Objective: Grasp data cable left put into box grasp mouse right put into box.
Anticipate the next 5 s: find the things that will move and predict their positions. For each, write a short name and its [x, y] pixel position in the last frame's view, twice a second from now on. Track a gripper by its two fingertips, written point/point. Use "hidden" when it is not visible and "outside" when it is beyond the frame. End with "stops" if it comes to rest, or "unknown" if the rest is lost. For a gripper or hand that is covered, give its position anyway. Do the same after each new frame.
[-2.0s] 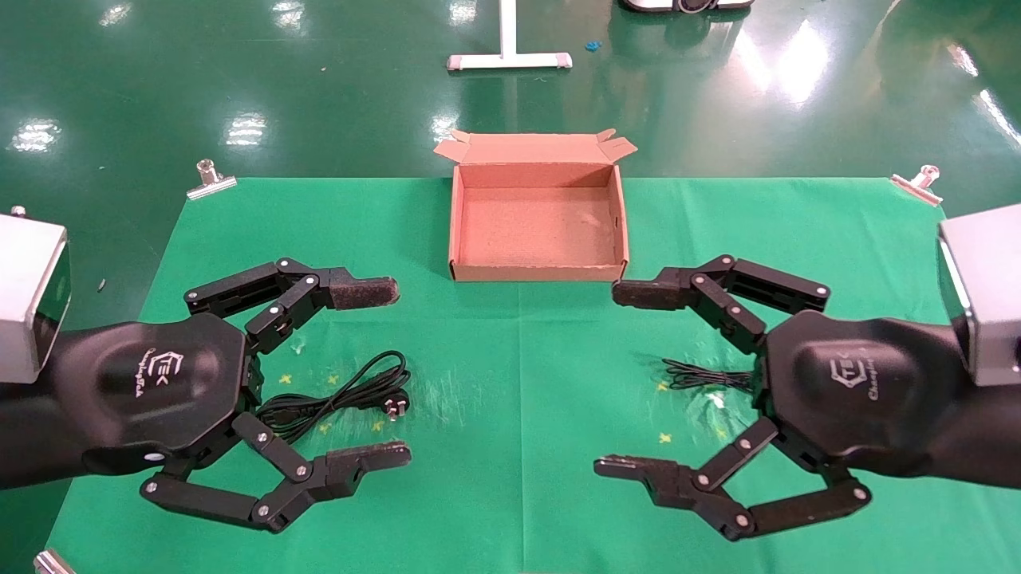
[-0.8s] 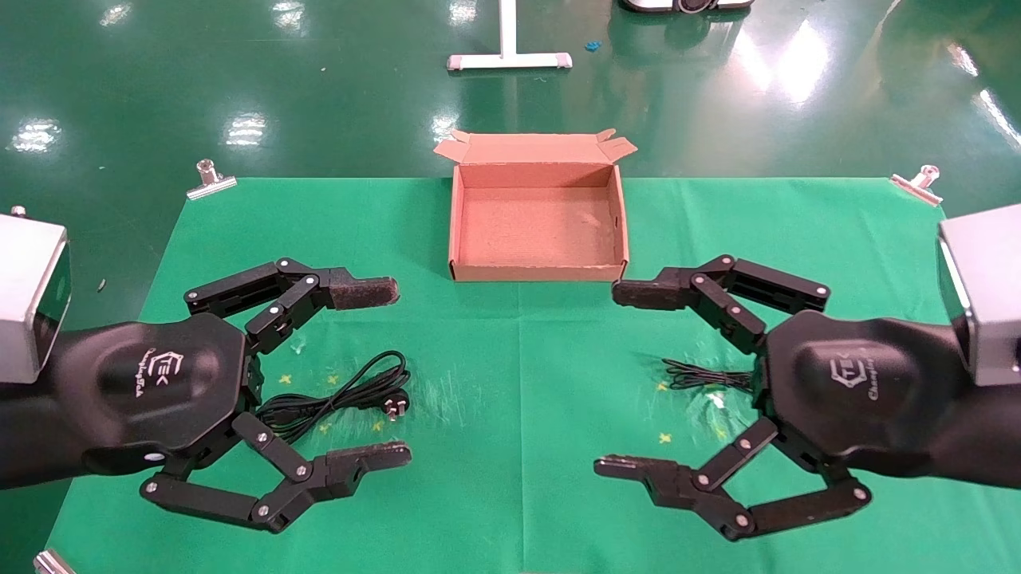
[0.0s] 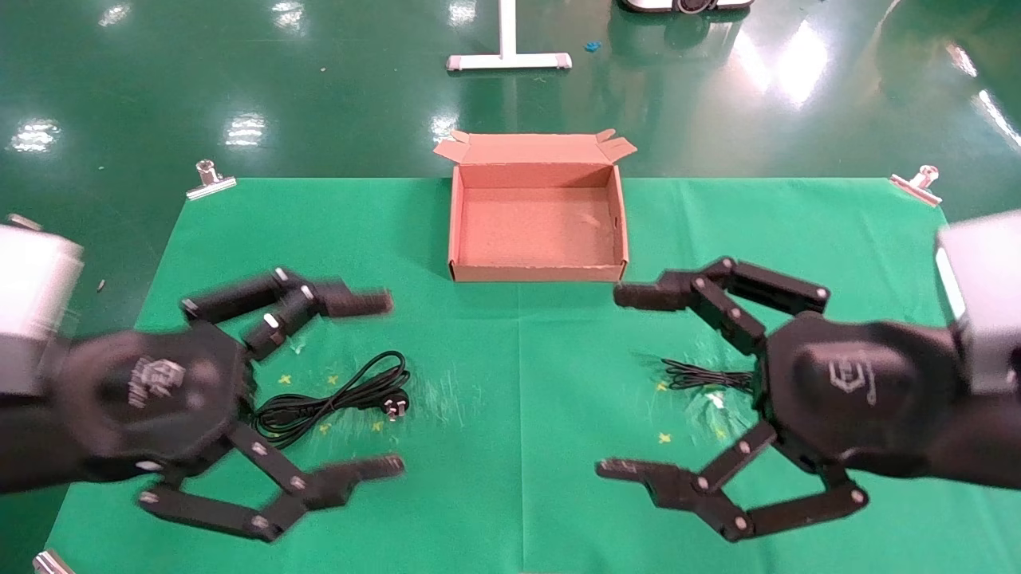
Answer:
black coiled power cable: [327, 403] [327, 403] [327, 403] [327, 403] [327, 403] [327, 403] [327, 403] [328, 396] [330, 386] [325, 369] [363, 301]
black wired mouse: hidden hidden hidden hidden hidden hidden [850, 381] [850, 381] [850, 381] [846, 374] [814, 335]
robot's left gripper: [396, 478]/[390, 367] [344, 453]/[339, 380] [336, 417]/[325, 355] [328, 414]/[313, 355] [326, 413]/[311, 354] [326, 413]/[311, 354] [326, 413]/[311, 354] [327, 409]/[314, 358] [327, 397]/[320, 369] [325, 386]/[323, 376] [368, 299]/[366, 290]
robot's right gripper: [628, 457]/[639, 337] [638, 455]/[650, 354] [661, 435]/[674, 341] [667, 433]/[680, 340] [693, 438]/[704, 361] [705, 403]/[716, 340] [696, 392]/[708, 333] [694, 388]/[704, 335] [702, 370]/[709, 338] [710, 327]/[713, 317] [715, 238]/[716, 235]

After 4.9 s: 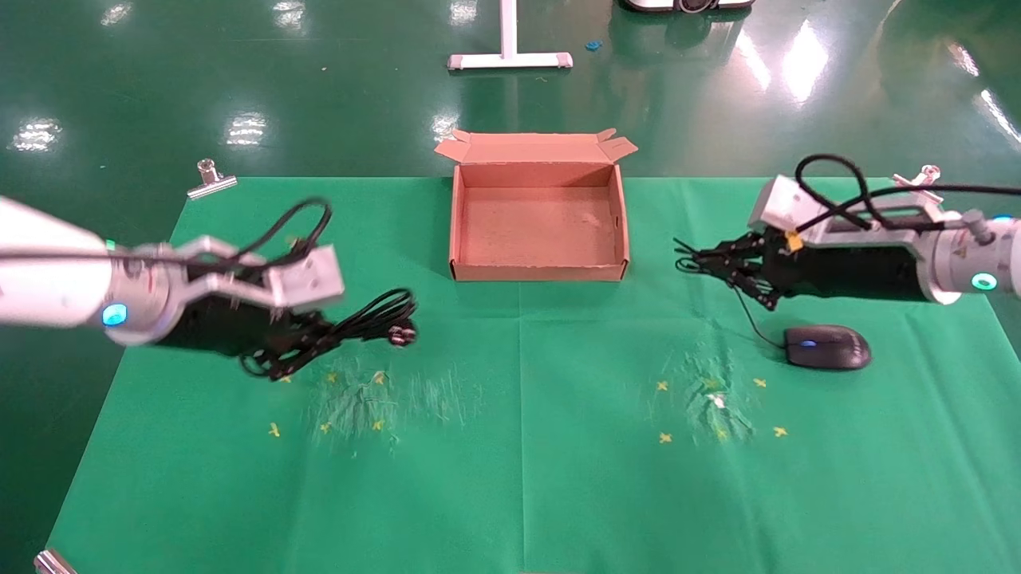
black coiled power cable: [330, 333] [496, 171] [525, 196] [536, 241] stops
black wired mouse: [826, 348] [766, 282] [766, 240] [723, 193] [624, 184] [519, 229] [513, 247] stops
robot's left gripper: [348, 329]/[346, 320] [482, 203]/[480, 194] [535, 207]/[534, 198] [493, 172]/[489, 156] [356, 113]/[338, 74] [351, 125]/[322, 66] [349, 128]/[316, 62] [350, 129]/[317, 63] [350, 129]/[317, 63] [350, 129]/[317, 63] [362, 173]/[330, 113]
robot's right gripper: [712, 259]/[714, 255] [743, 150]/[745, 147] [782, 70]/[785, 67] [755, 30]/[757, 26] [627, 26]/[629, 21] [523, 119]/[524, 116] [541, 158]/[543, 154] [539, 161]/[545, 146] [546, 185]/[566, 145] [568, 225]/[598, 161] [594, 299]/[622, 212]

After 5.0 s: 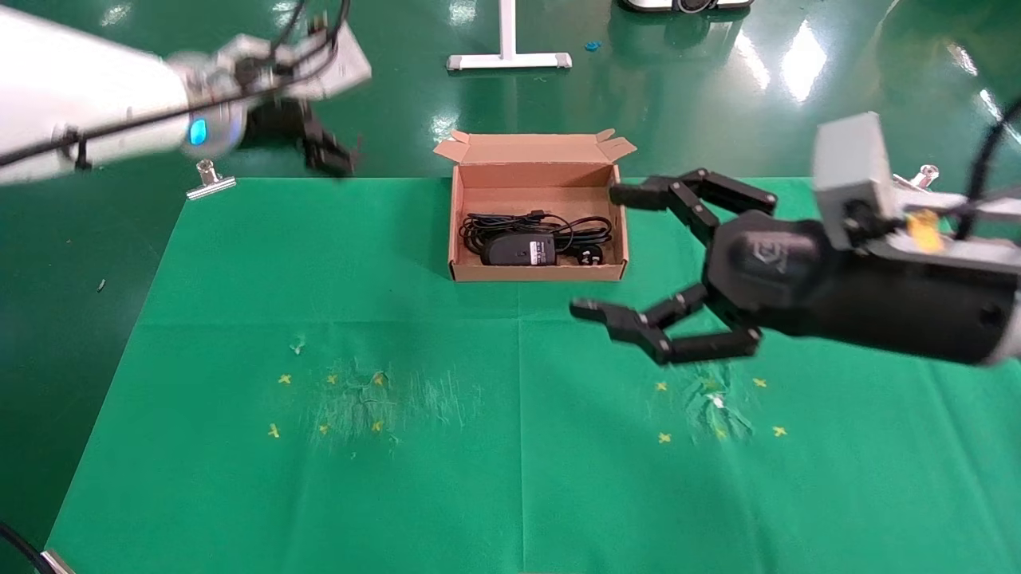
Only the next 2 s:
robot's left gripper: [362, 173]/[330, 113] [407, 285]/[377, 233] [445, 356]/[419, 297] [447, 399]/[427, 316] [385, 449]/[379, 314]
robot's right gripper: [594, 299]/[622, 212] [620, 423]/[633, 301] [625, 446]/[635, 316] stops

